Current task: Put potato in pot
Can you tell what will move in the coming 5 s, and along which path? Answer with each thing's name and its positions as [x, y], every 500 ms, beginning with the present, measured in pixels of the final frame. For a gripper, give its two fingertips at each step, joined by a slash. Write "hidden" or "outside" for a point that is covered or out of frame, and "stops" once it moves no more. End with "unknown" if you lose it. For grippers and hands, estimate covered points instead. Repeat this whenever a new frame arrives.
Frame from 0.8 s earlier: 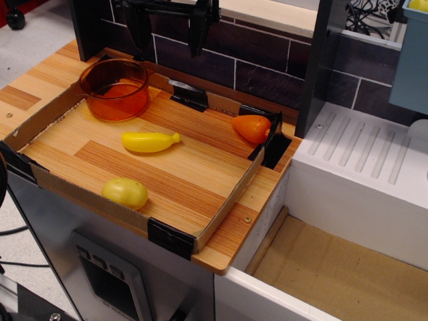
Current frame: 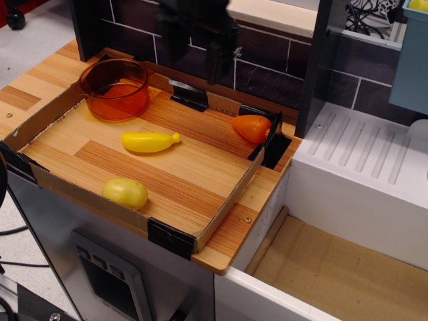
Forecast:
yellow-green potato: [125, 193] [125, 193] [125, 193] [125, 193] [125, 193] [128, 186] [129, 157] [124, 95] [114, 63] [112, 83] [117, 97]
black robot gripper: [176, 60]/[213, 84] [165, 74]/[175, 101] [160, 102]/[137, 128] [144, 141]/[111, 169] [143, 156]/[112, 187] [146, 169]/[119, 197] [144, 153]/[122, 178] [133, 91]/[121, 116] [119, 59]/[112, 82] [113, 55]/[107, 81] [116, 54]/[112, 80]

